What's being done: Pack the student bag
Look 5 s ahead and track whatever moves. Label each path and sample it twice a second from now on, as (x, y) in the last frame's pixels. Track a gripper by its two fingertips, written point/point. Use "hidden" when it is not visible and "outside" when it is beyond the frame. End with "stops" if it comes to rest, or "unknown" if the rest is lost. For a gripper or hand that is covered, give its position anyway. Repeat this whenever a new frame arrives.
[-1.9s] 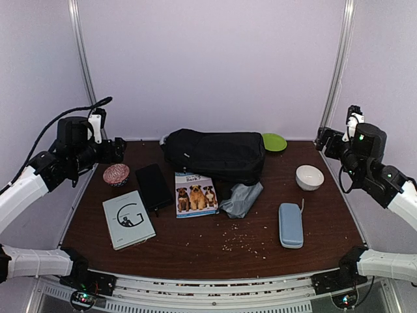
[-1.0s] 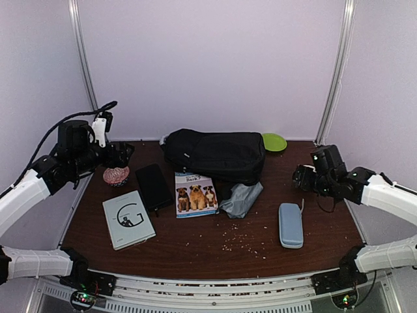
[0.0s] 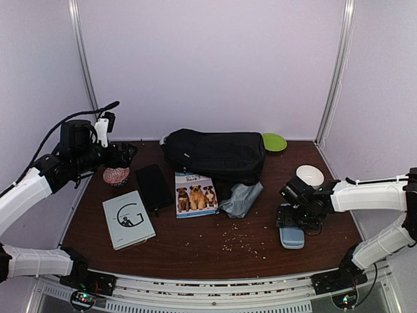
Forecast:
black backpack: (214, 155) (214, 155) (214, 155) (214, 155) (214, 155) (214, 155) (214, 155) (214, 155) (217, 167) (228, 173) (229, 175)
light blue pencil case: (291, 226) (291, 226) (287, 215) (284, 207) stops
robot's left gripper: (114, 147)/(137, 149) (115, 147)/(138, 149) (116, 149)/(139, 151) (115, 151)/(138, 153) (111, 148)/(134, 150) (105, 147)/(129, 147) (104, 146)/(129, 146) (105, 147)/(129, 147) (105, 147)/(130, 148) (113, 149)/(137, 152) (148, 166)/(168, 171)
robot's right gripper: (279, 221)/(304, 223) (278, 224)/(302, 226) (275, 216)/(296, 215) (261, 184)/(287, 182) (211, 148)/(232, 161) (198, 153)/(209, 171) (201, 161)/(207, 175) (204, 164)/(205, 166) (213, 151)/(214, 153) (233, 177)/(235, 179) (247, 190)/(253, 194)

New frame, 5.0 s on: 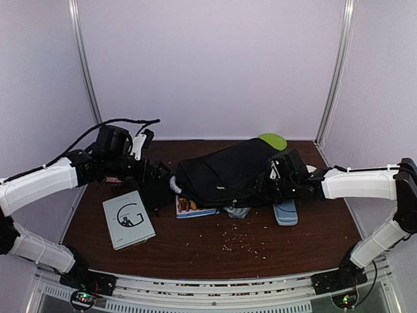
black backpack: (229, 175) (231, 175) (232, 175) (231, 174) (227, 173) (219, 175) (219, 176) (218, 177) (218, 177) (222, 176) (231, 177)
robot's left gripper: (150, 168)/(170, 172) (167, 185)/(186, 180) (176, 190)/(188, 181) (182, 183)/(183, 181) (173, 164)/(175, 163) (179, 187)/(181, 186) (168, 187)/(186, 184) (170, 201)/(190, 204) (161, 195)/(172, 193) (177, 189)/(177, 189) (177, 178)/(187, 178)
robot's right gripper: (247, 189)/(254, 194) (254, 188)/(271, 198) (269, 176)/(285, 189) (267, 179)/(270, 181) (257, 150)/(258, 151) (255, 173)/(256, 173) (255, 165)/(272, 172) (254, 193)/(268, 199) (260, 178)/(272, 189) (262, 182)/(262, 183) (263, 191)/(266, 194)

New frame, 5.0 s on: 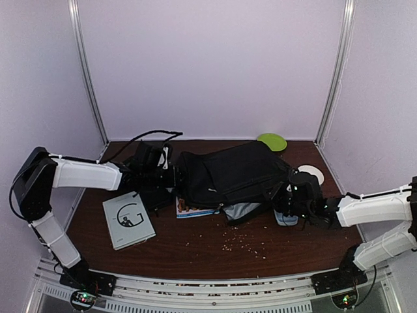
robot's left gripper: (177, 178)/(187, 178) (181, 197)/(199, 204) (212, 208)/(226, 213) (219, 213)/(230, 217) (215, 217)/(225, 221) (222, 212)/(231, 216) (226, 215)/(234, 217) (225, 215)/(233, 217) (221, 218)/(229, 221) (222, 216)/(229, 219) (224, 211)/(232, 214)
robot's right gripper: (263, 191)/(266, 194) (259, 189)/(270, 196) (262, 184)/(272, 191) (264, 187)/(274, 192) (264, 186)/(274, 190) (265, 190)/(274, 194) stops

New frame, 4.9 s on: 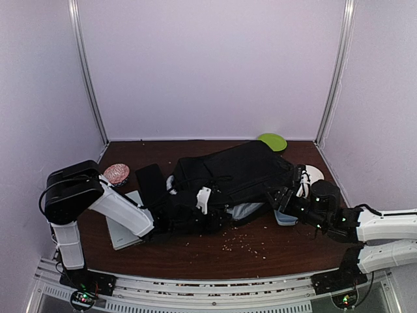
black backpack: (231, 177) (232, 176) (232, 176) (232, 176) (232, 176) (231, 176) (232, 177) (234, 179) (238, 181) stops
robot's left gripper: (223, 213)/(231, 215) (227, 208)/(233, 210) (227, 207)/(231, 209) (228, 208)/(229, 208) (228, 208)/(228, 208) (227, 210)/(227, 210) (218, 212)/(218, 212) (200, 214)/(200, 214) (189, 217)/(195, 221) (175, 180)/(195, 181) (185, 189)/(191, 188)
robot's right gripper: (265, 191)/(275, 195) (265, 191)/(275, 195) (265, 191)/(275, 195) (260, 195)/(271, 200) (253, 196)/(262, 205) (245, 192)/(251, 200) (250, 197)/(250, 197) (265, 195)/(265, 195) (269, 197)/(269, 197) (270, 196)/(280, 200) (269, 193)/(279, 198)

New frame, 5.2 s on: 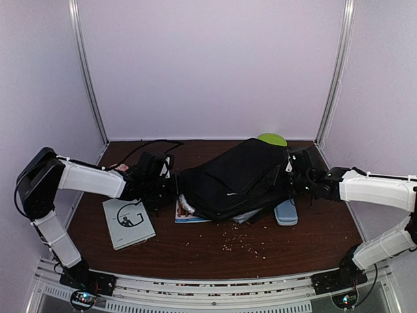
black backpack: (237, 181) (222, 172) (207, 182) (211, 188) (211, 188) (211, 188) (211, 188) (211, 188) (210, 187) stops
robot's left gripper: (185, 188)/(186, 188) (177, 184)/(177, 184) (169, 199)/(191, 205) (174, 185)/(195, 201) (185, 197)/(196, 219) (194, 202)/(203, 224) (215, 215)/(221, 232) (220, 220)/(221, 221) (220, 209)/(220, 209) (222, 198)/(222, 198) (223, 195)/(223, 195)
robot's right gripper: (268, 180)/(268, 181) (242, 145)/(243, 145) (231, 162)/(248, 163) (261, 178)/(278, 181) (243, 206)/(256, 207) (248, 204)/(260, 205) (260, 204)/(270, 206) (261, 203)/(271, 205) (259, 205)/(269, 205) (242, 214)/(252, 212) (238, 203)/(249, 202)

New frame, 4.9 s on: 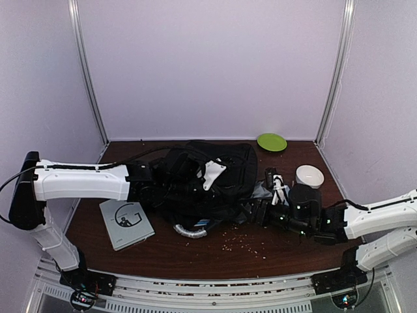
robot's right gripper: (238, 203)/(249, 202) (237, 206)/(247, 205) (236, 212)/(242, 210) (237, 211)/(241, 210) (242, 208)/(242, 208) (244, 208)/(249, 206) (244, 209)/(251, 207) (242, 210)/(249, 207) (241, 208)/(247, 206) (241, 205)/(242, 205) (245, 206)/(245, 206)

